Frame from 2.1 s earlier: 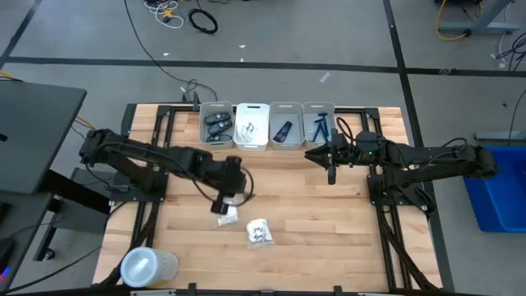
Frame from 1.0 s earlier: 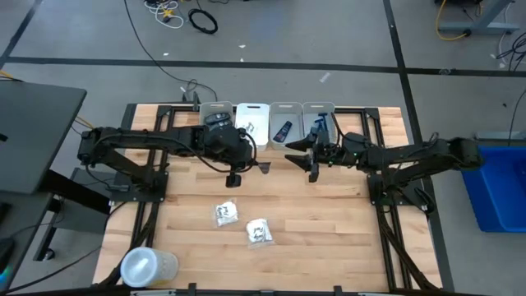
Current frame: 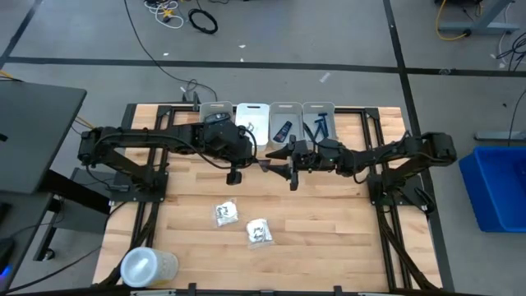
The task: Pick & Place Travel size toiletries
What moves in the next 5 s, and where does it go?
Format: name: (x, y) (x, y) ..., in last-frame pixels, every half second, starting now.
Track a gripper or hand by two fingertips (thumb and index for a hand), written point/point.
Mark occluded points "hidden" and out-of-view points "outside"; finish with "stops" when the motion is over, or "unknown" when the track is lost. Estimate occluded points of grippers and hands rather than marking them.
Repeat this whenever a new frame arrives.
dark toiletry tube: (264, 165) (263, 166) (263, 166) (263, 167) (263, 168) (263, 169) (263, 169) (264, 167) (265, 162) (265, 163) (268, 153)
robot's left gripper: (257, 161)/(257, 161) (257, 161)/(257, 161) (257, 162)/(257, 162) (257, 162)/(257, 162) (257, 161)/(257, 162) (257, 159)/(256, 166) (252, 158)/(252, 169) (250, 151)/(250, 160) (246, 145)/(246, 148) (240, 147)/(240, 147) (240, 146)/(240, 146)
robot's right gripper: (265, 166)/(266, 155) (265, 164)/(266, 158) (265, 163)/(266, 159) (265, 162)/(265, 160) (265, 161)/(265, 161) (265, 161)/(265, 161) (265, 161)/(265, 161) (267, 158)/(267, 158) (269, 153)/(269, 152) (269, 154)/(269, 154) (270, 145)/(270, 145)

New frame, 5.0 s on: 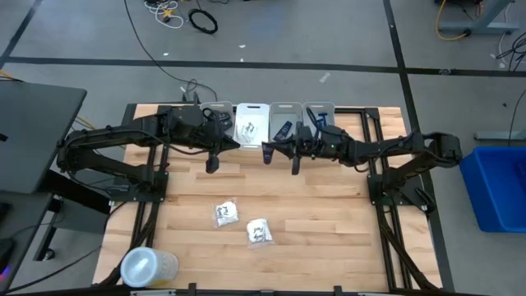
dark toiletry tube: (268, 153) (279, 132) (284, 128) (292, 128) (296, 129) (291, 133) (284, 138) stops
robot's left gripper: (240, 146)/(240, 146) (240, 146)/(240, 146) (240, 146)/(240, 146) (240, 146)/(240, 146) (240, 145)/(240, 145) (238, 145)/(238, 146) (237, 147)/(237, 147) (237, 150)/(237, 150) (233, 169)/(233, 169) (230, 187)/(230, 187) (221, 199)/(221, 199)
robot's right gripper: (270, 145)/(270, 145) (278, 125)/(279, 125) (285, 120)/(285, 119) (292, 116)/(292, 116) (295, 121)/(295, 121) (293, 122)/(296, 120) (285, 124)/(288, 119) (274, 150)/(275, 143) (273, 160)/(273, 153) stops

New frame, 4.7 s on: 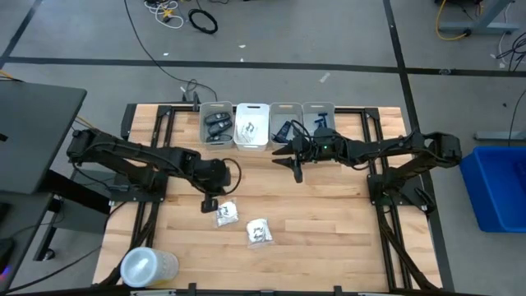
white plastic-wrapped packet: (226, 213) (226, 213) (226, 213) (226, 213) (226, 213) (226, 213) (226, 213) (227, 211) (227, 210) (228, 207) (233, 194)
robot's left gripper: (226, 194)/(226, 194) (220, 199)/(220, 199) (213, 199)/(213, 205) (212, 199)/(210, 210) (215, 200)/(212, 211) (216, 201)/(213, 210) (215, 204)/(214, 208) (215, 206)/(214, 206) (215, 207)/(215, 208) (215, 203)/(215, 203) (225, 193)/(225, 193)

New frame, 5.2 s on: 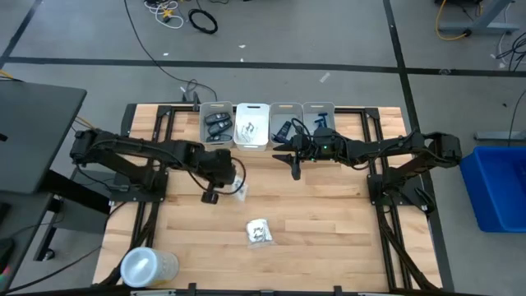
white plastic-wrapped packet: (237, 187) (241, 166) (245, 146) (245, 131) (246, 116) (247, 109) (256, 118) (256, 122) (255, 123) (254, 125) (256, 129)
human hand: outside outside outside outside outside outside outside (219, 294)/(196, 287) (215, 291)/(191, 285) (212, 288)/(185, 282) (209, 288)/(182, 289)
robot's left gripper: (230, 185)/(230, 185) (238, 162)/(238, 162) (238, 143)/(238, 143) (235, 128)/(235, 128) (239, 107)/(239, 107) (241, 102)/(241, 102) (254, 112)/(254, 112) (254, 114)/(254, 114) (248, 124)/(248, 124) (248, 118)/(248, 119) (243, 117)/(242, 126)

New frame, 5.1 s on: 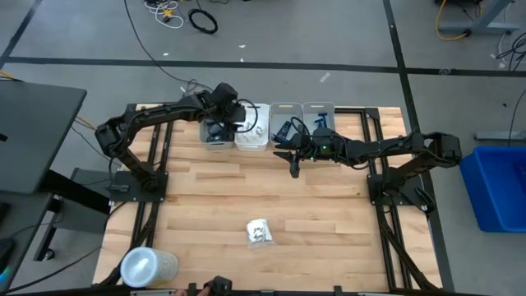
robot's left gripper: (243, 116)/(242, 126) (251, 113)/(251, 123) (254, 124)/(254, 132) (259, 150)/(259, 155) (256, 163)/(256, 165) (251, 175)/(251, 175) (244, 195)/(244, 195) (242, 209)/(242, 210) (250, 218)/(249, 220) (250, 238)/(249, 241) (250, 243)/(245, 250)
robot's right gripper: (274, 153)/(275, 147) (274, 153)/(275, 147) (274, 153)/(275, 147) (273, 156)/(275, 149) (272, 166)/(273, 157) (272, 174)/(272, 164) (272, 177)/(272, 168) (273, 186)/(272, 179) (275, 199)/(274, 192) (277, 202)/(275, 195) (279, 203)/(278, 196)

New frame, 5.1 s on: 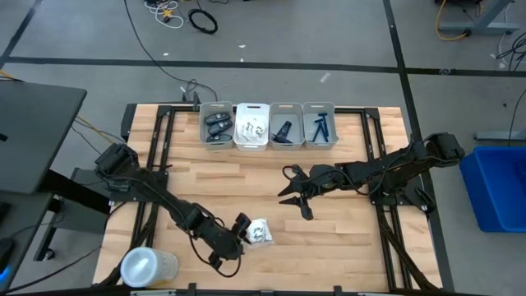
white plastic-wrapped packet: (259, 233) (259, 233) (259, 233) (260, 232) (261, 231) (261, 231) (261, 231) (261, 230) (262, 218) (264, 198) (261, 176)
robot's left gripper: (251, 244)/(244, 253) (253, 242)/(244, 255) (256, 238)/(249, 249) (256, 243)/(252, 249) (255, 244)/(253, 247) (254, 246)/(254, 246) (254, 245)/(254, 246) (256, 238)/(256, 238) (259, 215)/(259, 215) (261, 194)/(261, 194) (258, 170)/(258, 170)
robot's right gripper: (279, 203)/(278, 196) (279, 203)/(278, 196) (279, 200)/(278, 194) (279, 200)/(279, 194) (279, 200)/(279, 194) (279, 200)/(279, 194) (279, 200)/(279, 194) (279, 200)/(278, 194) (278, 200)/(278, 194) (278, 190)/(278, 188) (296, 180)/(296, 180)

